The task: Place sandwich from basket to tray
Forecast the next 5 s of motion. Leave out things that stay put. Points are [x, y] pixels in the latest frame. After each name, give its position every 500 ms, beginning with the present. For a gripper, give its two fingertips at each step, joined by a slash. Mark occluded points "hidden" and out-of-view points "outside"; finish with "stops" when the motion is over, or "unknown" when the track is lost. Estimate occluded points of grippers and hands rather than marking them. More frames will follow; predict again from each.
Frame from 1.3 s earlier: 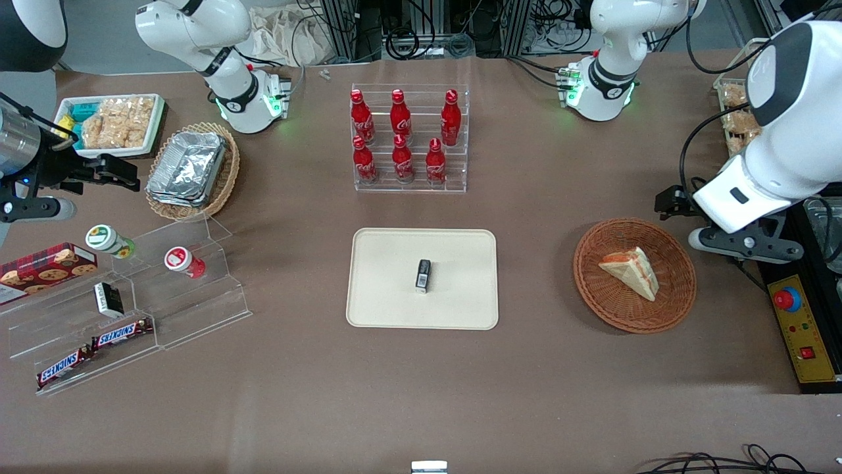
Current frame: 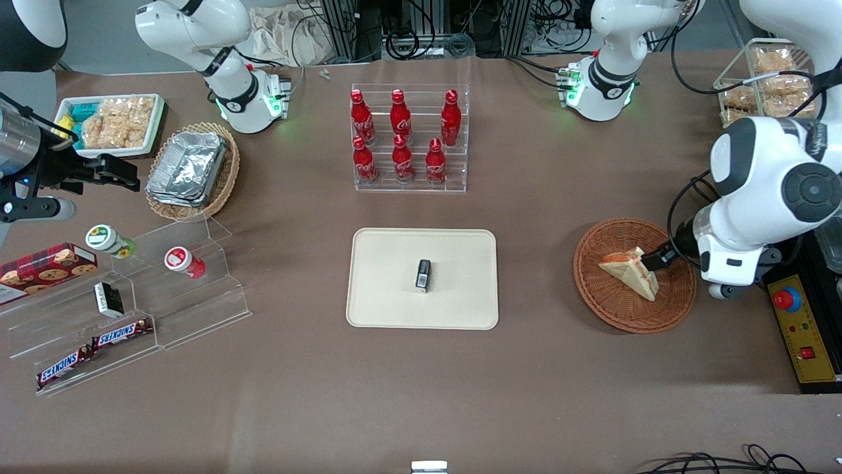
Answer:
triangular sandwich: [633, 271] [633, 271] [633, 271] [633, 271] [642, 270] [653, 268] [609, 273] [551, 279] [493, 286] [480, 287] [480, 287]
right gripper: [649, 267]/[643, 258] [643, 278]/[637, 268] [638, 283]/[631, 273] [632, 282]/[625, 273] [640, 279]/[632, 269] [649, 276]/[641, 265] [603, 279]/[602, 271] [544, 283]/[551, 279] [484, 287]/[500, 287] [466, 289]/[490, 289] [478, 291]/[506, 292]

